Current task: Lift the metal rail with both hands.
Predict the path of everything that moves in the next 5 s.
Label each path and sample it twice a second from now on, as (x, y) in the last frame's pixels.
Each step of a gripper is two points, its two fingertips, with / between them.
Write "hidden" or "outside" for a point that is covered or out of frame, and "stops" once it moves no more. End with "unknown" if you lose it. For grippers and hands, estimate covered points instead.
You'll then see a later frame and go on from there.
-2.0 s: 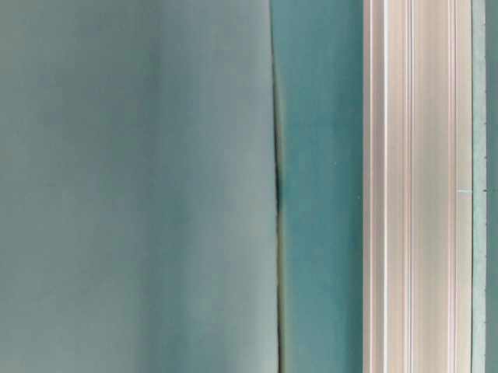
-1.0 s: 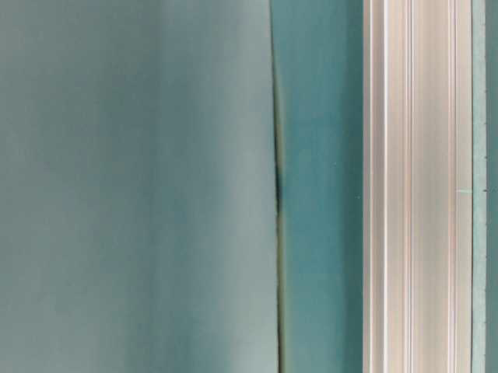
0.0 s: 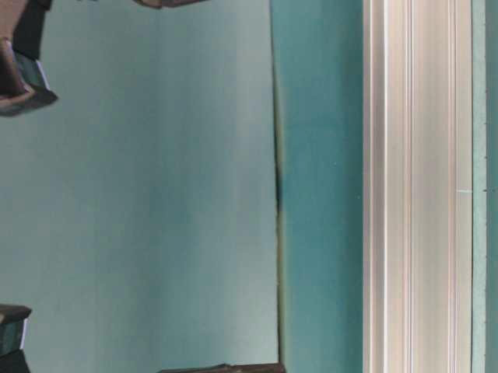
silver metal rail: (418, 190) (418, 190) (418, 190) (418, 190) (418, 190) (418, 190) (417, 190) (416, 190) (408, 188) (324, 189) (225, 193)
left gripper: (284, 369)/(286, 371) (302, 366)/(305, 371) (312, 361)/(317, 371) (344, 364)/(359, 371) (401, 359)/(429, 371) (424, 357)/(451, 371) (436, 356)/(458, 370) (436, 356)/(457, 370) (428, 356)/(450, 369) (349, 362)/(367, 371) (251, 367)/(268, 371)
right gripper: (288, 0)/(290, 0) (304, 0)/(306, 0) (300, 7)/(306, 0) (324, 10)/(337, 0) (390, 8)/(417, 0) (417, 11)/(443, 0) (432, 8)/(453, 0) (432, 8)/(452, 0) (422, 4)/(442, 0) (337, 0)/(354, 0) (238, 0)/(252, 0)

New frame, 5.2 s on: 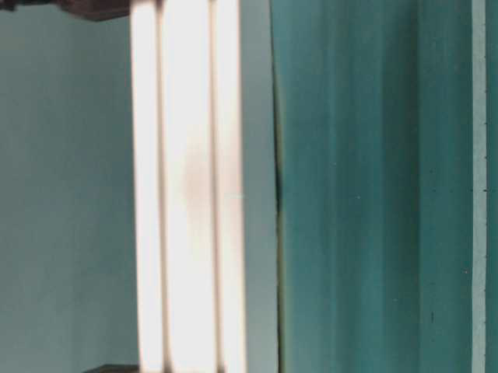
silver metal rail: (189, 195) (74, 194) hidden hidden hidden hidden hidden hidden hidden (298, 193) (347, 194)
left gripper: (216, 368)/(232, 371) (109, 371)/(118, 371) outside outside outside outside outside outside outside (318, 355)/(333, 371) (366, 354)/(383, 371)
right gripper: (202, 0)/(215, 0) (87, 0)/(97, 0) outside outside outside outside outside outside outside (312, 8)/(327, 0) (362, 10)/(379, 0)

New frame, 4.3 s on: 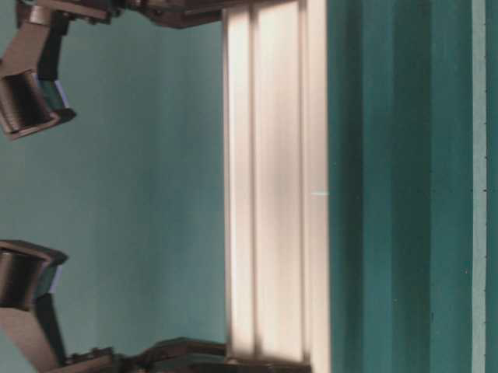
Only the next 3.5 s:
silver metal rail: (276, 193) (326, 194) (375, 195) (407, 193) (413, 192) stops
left gripper: (297, 355)/(311, 371) (345, 354)/(361, 371) (393, 354)/(412, 371) (424, 352)/(444, 369) (430, 351)/(452, 368) (433, 354)/(455, 369) (435, 359)/(457, 371) (437, 364)/(459, 371)
right gripper: (289, 6)/(303, 0) (340, 9)/(356, 0) (390, 12)/(408, 0) (423, 12)/(444, 0) (429, 10)/(449, 0) (432, 7)/(452, 0) (434, 4)/(454, 0) (435, 1)/(456, 0)

